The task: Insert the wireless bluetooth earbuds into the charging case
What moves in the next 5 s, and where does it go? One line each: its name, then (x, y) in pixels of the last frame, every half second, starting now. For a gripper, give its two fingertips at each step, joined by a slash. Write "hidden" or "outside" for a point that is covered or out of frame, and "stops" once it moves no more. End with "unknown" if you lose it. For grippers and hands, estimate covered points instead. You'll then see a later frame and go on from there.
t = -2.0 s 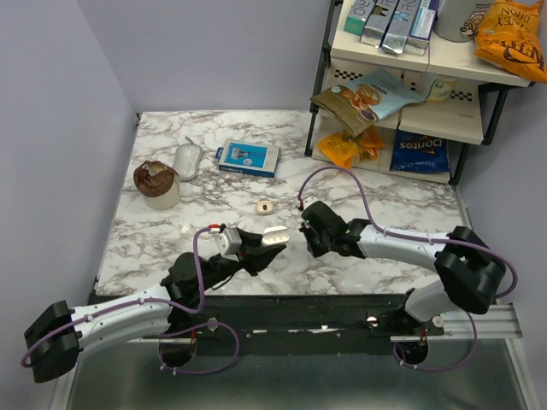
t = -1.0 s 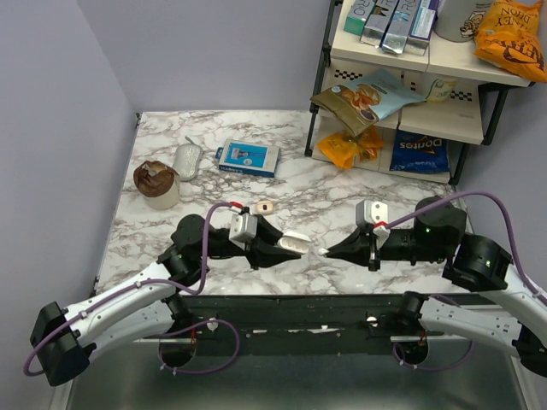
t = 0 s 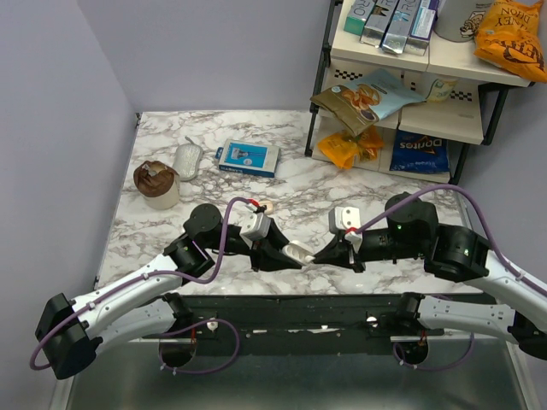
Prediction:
white charging case: (297, 252) (296, 253) (296, 252) (296, 250) (296, 248) (295, 244) (287, 242) stops
first white earbud: (309, 259) (306, 257) (304, 256) (303, 254) (303, 251) (301, 249) (293, 246) stops
robot's left gripper: (304, 257)/(302, 266) (304, 258)/(302, 267) (304, 258)/(302, 266) (304, 256)/(302, 264) (304, 253)/(303, 262) (302, 249)/(301, 257) (293, 243)/(294, 251) stops
robot's right gripper: (313, 259)/(313, 259) (309, 258)/(309, 258) (307, 255)/(307, 255) (306, 254)/(306, 254) (307, 255)/(307, 248) (326, 238)/(332, 224) (331, 233)/(336, 231) (316, 236)/(323, 234) (317, 236)/(325, 233) (315, 238)/(323, 235) (309, 242)/(315, 240)

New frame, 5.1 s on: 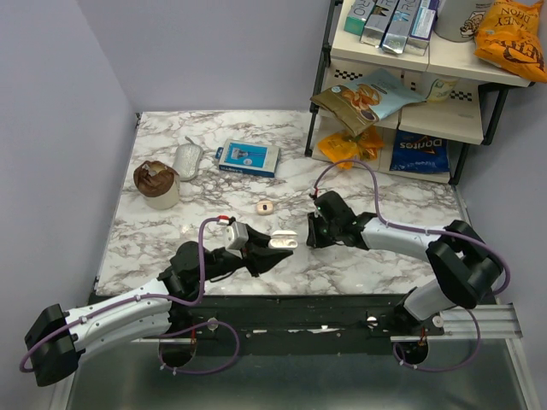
white charging case: (284, 240) (281, 236) (279, 215) (276, 194) (274, 173) (277, 191) (275, 213) (268, 226) (266, 224) (257, 220) (258, 220)
first white earbud: (290, 243) (287, 239) (284, 217) (280, 194) (277, 172) (284, 192) (283, 216) (276, 229) (274, 227) (266, 222) (266, 222)
second white earbud: hidden hidden hidden hidden (313, 183) (320, 203) hidden hidden hidden (311, 245) (315, 243)
robot's left gripper: (290, 243)/(293, 250) (288, 238)/(291, 245) (274, 199)/(280, 205) (275, 178)/(282, 181) (276, 170)/(283, 174) (290, 199)/(294, 205) (290, 229)/(292, 235) (277, 230)/(279, 237) (276, 229)/(278, 234) (266, 222)/(269, 227) (267, 222)/(270, 227)
robot's right gripper: (309, 242)/(312, 241) (314, 228)/(314, 228) (319, 208)/(319, 208) (316, 196)/(316, 196) (316, 185)/(316, 185) (326, 202)/(326, 202) (315, 239)/(315, 239) (306, 241)/(306, 241) (301, 232)/(312, 228) (305, 236)/(315, 241) (306, 236)/(317, 242)

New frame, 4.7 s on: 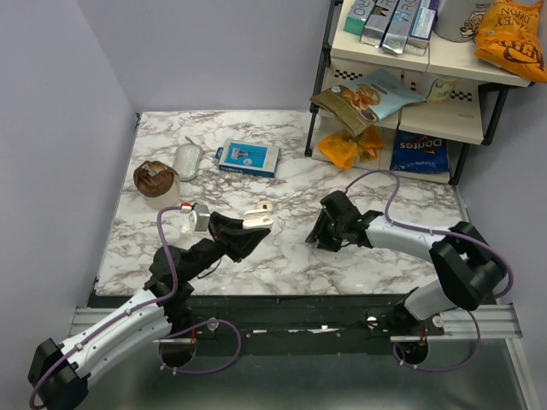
robot's right gripper: (308, 239)/(318, 245) (306, 237)/(312, 239) (319, 230)/(319, 230) (311, 218)/(321, 216) (321, 238)/(332, 236) (322, 242)/(332, 240) (317, 241)/(325, 240) (318, 239)/(319, 239) (314, 231)/(315, 232) (306, 222)/(318, 231) (312, 221)/(322, 218)

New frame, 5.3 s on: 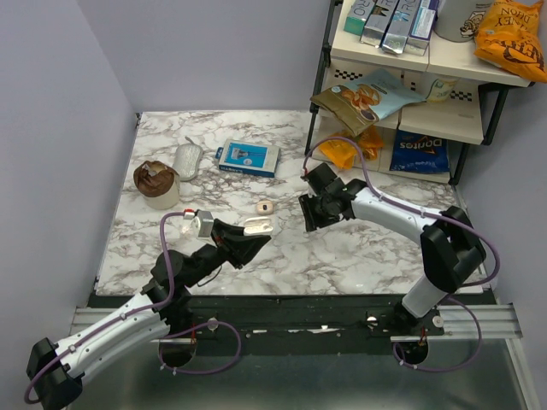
robot's right gripper: (308, 229)/(319, 225) (304, 231)/(315, 227) (302, 229)/(310, 226) (304, 231)/(306, 230) (312, 235)/(315, 236) (316, 233)/(321, 240) (315, 221)/(326, 223) (309, 233)/(320, 226) (310, 240)/(320, 235) (313, 242)/(316, 240) (315, 238)/(315, 238)

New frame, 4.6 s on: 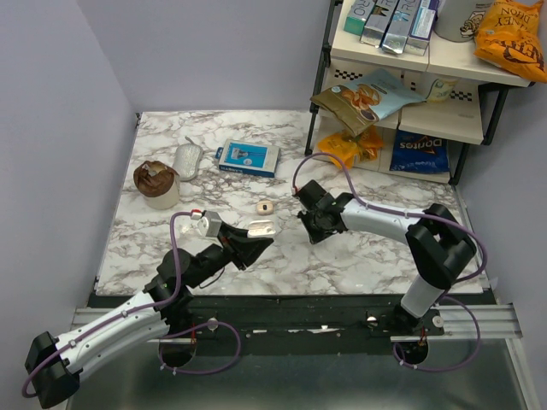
robot's right gripper: (312, 241)/(314, 240) (314, 234)/(314, 234) (310, 234)/(321, 233) (312, 237)/(322, 234) (312, 242)/(320, 240) (315, 241)/(315, 241) (332, 232)/(332, 232) (326, 218)/(333, 234) (313, 206)/(330, 205) (312, 233)/(328, 224) (314, 234)/(327, 227)

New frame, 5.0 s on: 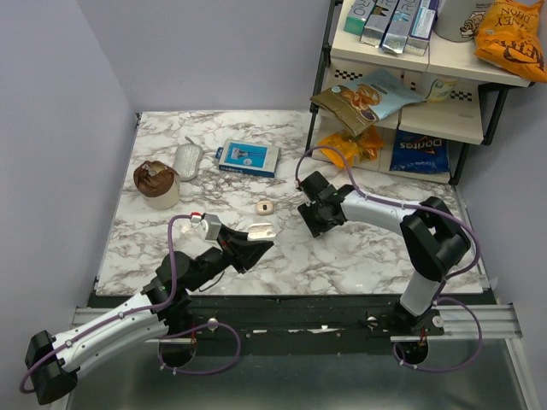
second white earbud: hidden hidden hidden hidden hidden hidden (324, 232) (319, 237) (312, 246) (309, 252) hidden
robot's right gripper: (314, 234)/(327, 227) (315, 231)/(320, 228) (322, 225)/(326, 226) (321, 225)/(328, 234) (324, 209)/(337, 214) (324, 215)/(326, 215) (327, 227)/(327, 227) (321, 231)/(321, 231) (316, 244)/(316, 244) (319, 247)/(323, 247) (306, 253)/(314, 248)

